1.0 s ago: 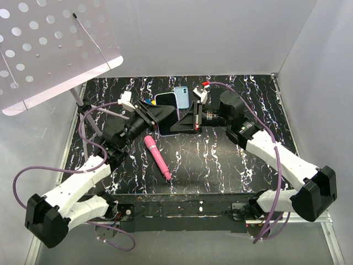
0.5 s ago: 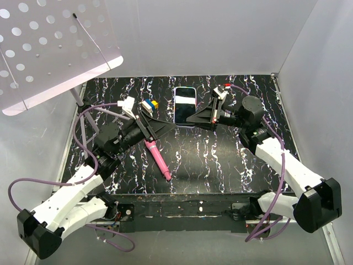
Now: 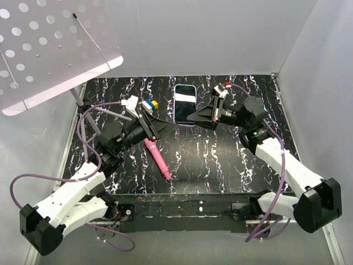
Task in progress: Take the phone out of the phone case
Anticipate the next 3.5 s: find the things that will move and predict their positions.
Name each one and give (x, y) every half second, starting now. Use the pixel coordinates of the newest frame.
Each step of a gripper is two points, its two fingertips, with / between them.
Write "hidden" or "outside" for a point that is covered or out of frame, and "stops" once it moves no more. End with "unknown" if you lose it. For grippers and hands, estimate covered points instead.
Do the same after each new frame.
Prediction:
black phone: (185, 105) (187, 106) (189, 110) (198, 132) (220, 130) (221, 132) (220, 126) (220, 127)
lavender phone case: (185, 105) (187, 107) (189, 109) (180, 115) (183, 125) stops
robot's left gripper: (175, 125)/(178, 124) (178, 122)/(180, 120) (182, 117)/(183, 116) (177, 125)/(178, 124) (179, 133)/(180, 132) (180, 133)/(181, 133) (179, 134)/(182, 130) (171, 141)/(179, 132)
robot's right gripper: (187, 118)/(187, 119) (187, 119)/(187, 120) (189, 124)/(189, 124) (201, 144)/(201, 144) (223, 140)/(223, 140) (222, 139)/(222, 139) (221, 134)/(221, 134) (221, 135)/(227, 138)

